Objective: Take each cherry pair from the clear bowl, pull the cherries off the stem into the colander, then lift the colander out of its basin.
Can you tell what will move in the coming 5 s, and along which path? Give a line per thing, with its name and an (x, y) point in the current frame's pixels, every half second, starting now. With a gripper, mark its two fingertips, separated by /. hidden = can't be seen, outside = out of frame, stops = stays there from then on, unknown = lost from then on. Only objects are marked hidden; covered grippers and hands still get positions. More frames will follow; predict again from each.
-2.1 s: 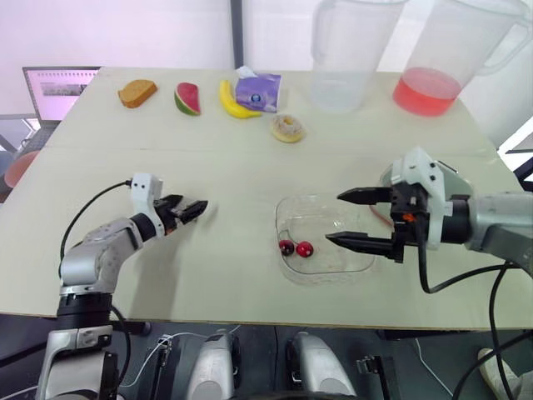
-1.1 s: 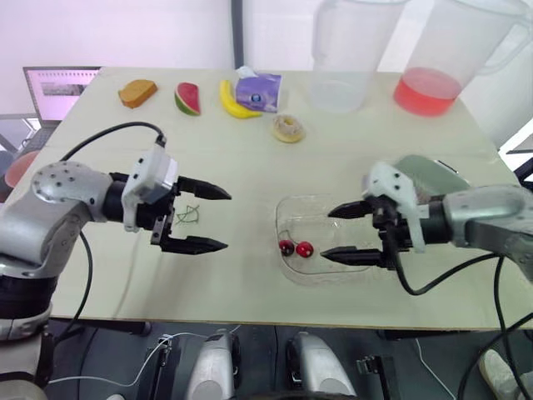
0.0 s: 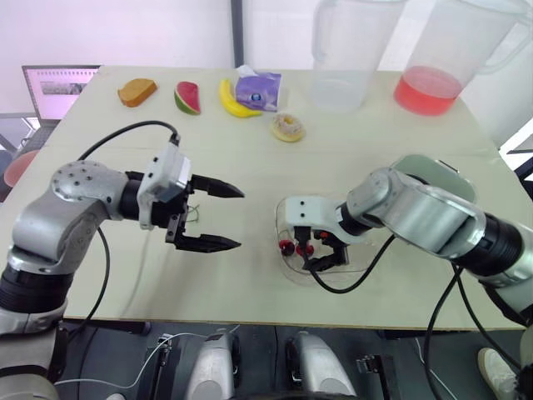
bright red cherry: (305, 249) (305, 249) (305, 249) (305, 249) (305, 249) (313, 241) (320, 223) (321, 202) (318, 198) (317, 198) (311, 194)
dark red cherry: (286, 248) (286, 248) (286, 248) (286, 248) (286, 247) (294, 235) (298, 217) (297, 198) (294, 197) (295, 197) (290, 192)
green cherry stem: (286, 236) (286, 236) (286, 236) (286, 236) (286, 236) (306, 214) (305, 202) (305, 182) (302, 182) (300, 182) (296, 180)
left gripper: (245, 196)/(242, 244) (245, 194)/(243, 242) (247, 193)/(244, 242) (247, 193)/(245, 241) (248, 193)/(247, 239) (253, 188)/(253, 235) (268, 176)/(274, 215) (291, 160)/(306, 186) (301, 171)/(320, 186) (313, 173)/(318, 177) (307, 171)/(311, 175)
right gripper: (300, 235)/(302, 267) (299, 243)/(300, 254) (300, 243)/(301, 254) (301, 242)/(304, 260) (301, 243)/(305, 262) (312, 237)/(314, 247) (319, 217)/(322, 228) (318, 193)/(324, 208) (316, 189)/(321, 204) (314, 189)/(320, 203) (322, 186)/(322, 213)

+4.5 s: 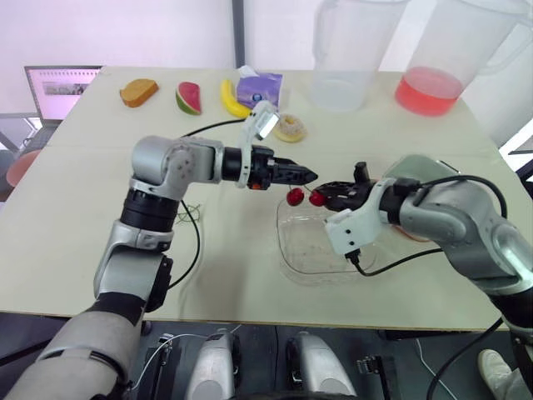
bright red cherry: (317, 198) (311, 194) (305, 190) (306, 192) (317, 195) (331, 195) (345, 195) (415, 177) (408, 189) (404, 192) hidden
dark red cherry: (295, 197) (290, 192) (285, 188) (285, 188) (286, 190) (287, 190) (287, 190) (289, 191) (290, 191) (291, 192) (293, 194)
left gripper: (313, 173)/(318, 177) (307, 171)/(311, 175) (301, 169)/(303, 173) (300, 171)/(302, 175) (302, 173)/(303, 177) (302, 173)/(304, 177) (303, 173)/(305, 177) (305, 174)/(307, 177) (306, 173)/(308, 177) stops
right gripper: (314, 189)/(320, 203) (322, 186)/(322, 213) (329, 183)/(324, 222) (317, 182)/(305, 220) (315, 184)/(301, 212) (327, 187)/(316, 207) (339, 189)/(331, 201) (409, 172)/(402, 180) (418, 168)/(401, 173) (402, 155)/(370, 168) (311, 174)/(291, 207)

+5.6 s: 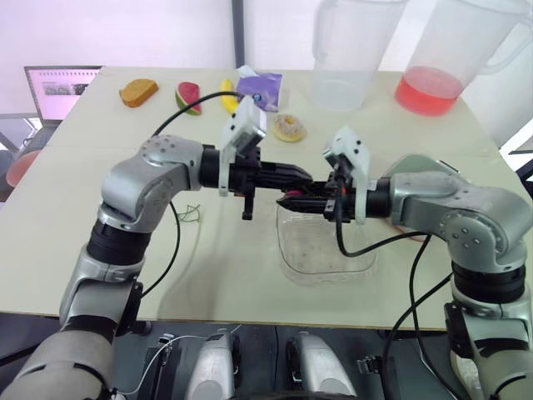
dark red cherry: (294, 198) (303, 207) (312, 214) (324, 223) (416, 187) (413, 194) (411, 198) hidden hidden hidden hidden
green cherry stem: (305, 188) (301, 192) (305, 189) (311, 186) (304, 197) (304, 197) (296, 194) (275, 185) (243, 182) (194, 199) (194, 207)
left gripper: (311, 177)/(312, 180) (310, 183)/(311, 187) (309, 180)/(311, 184) (309, 177)/(311, 180) (300, 188)/(301, 192) (300, 189)/(301, 193) (292, 187)/(293, 190) (272, 178)/(273, 182) (239, 176)/(240, 179) (187, 193)/(190, 196) (183, 202)/(192, 204)
right gripper: (286, 190)/(276, 201) (291, 200)/(285, 212) (301, 208)/(296, 219) (313, 218)/(308, 228) (410, 181)/(404, 186) (409, 187)/(403, 192) (397, 192)/(390, 203) (366, 197)/(357, 225) (340, 199)/(330, 241) (337, 194)/(326, 238) (335, 197)/(324, 239)

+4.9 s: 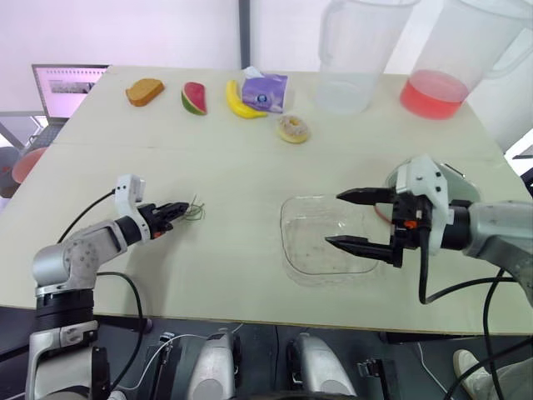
bright red cherry: hidden hidden hidden (404, 192) (404, 192) (404, 191) (404, 189) (409, 184) (421, 171) stops
green colander: (423, 197) (423, 197) (423, 197) (423, 197) (422, 196) (421, 196) (421, 193) (425, 187) (434, 175) stops
left gripper: (187, 203)/(189, 206) (183, 183)/(207, 191) (211, 173)/(226, 203) (240, 200)/(240, 248) (250, 201)/(251, 250) (256, 199)/(259, 247) (261, 196)/(265, 244) (265, 194)/(270, 241) (263, 193)/(269, 239) (265, 193)/(270, 239) (268, 188)/(275, 232)
right gripper: (336, 197)/(325, 239) (341, 195)/(328, 236) (382, 194)/(361, 229) (426, 201)/(398, 227) (414, 207)/(397, 223) (403, 210)/(395, 217) (403, 208)/(395, 215) (406, 204)/(399, 209) (414, 193)/(408, 198) stops

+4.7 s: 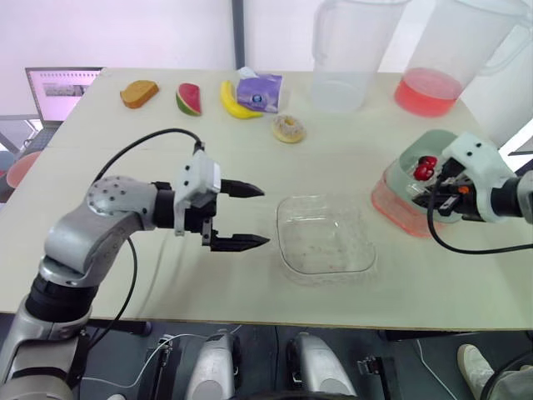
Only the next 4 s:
bright red cherry: (424, 172) (424, 172) (426, 159) (359, 137) (350, 149) (341, 160) (336, 168) stops
green colander: (436, 175) (436, 175) (438, 162) (374, 134) (361, 147) (348, 160) (340, 168) stops
left gripper: (266, 194)/(270, 240) (269, 183)/(278, 227) (266, 182)/(276, 225) (247, 177)/(262, 216) (245, 174)/(262, 211) (243, 170)/(262, 207) (242, 170)/(261, 207) (216, 185)/(232, 221) (190, 194)/(205, 229)
right gripper: (417, 194)/(411, 200) (417, 194)/(411, 200) (417, 183)/(411, 188) (357, 158)/(351, 164) (350, 161)/(339, 174) (342, 163)/(328, 183) (351, 145)/(331, 172) (396, 178)/(371, 206) (438, 215)/(409, 241)

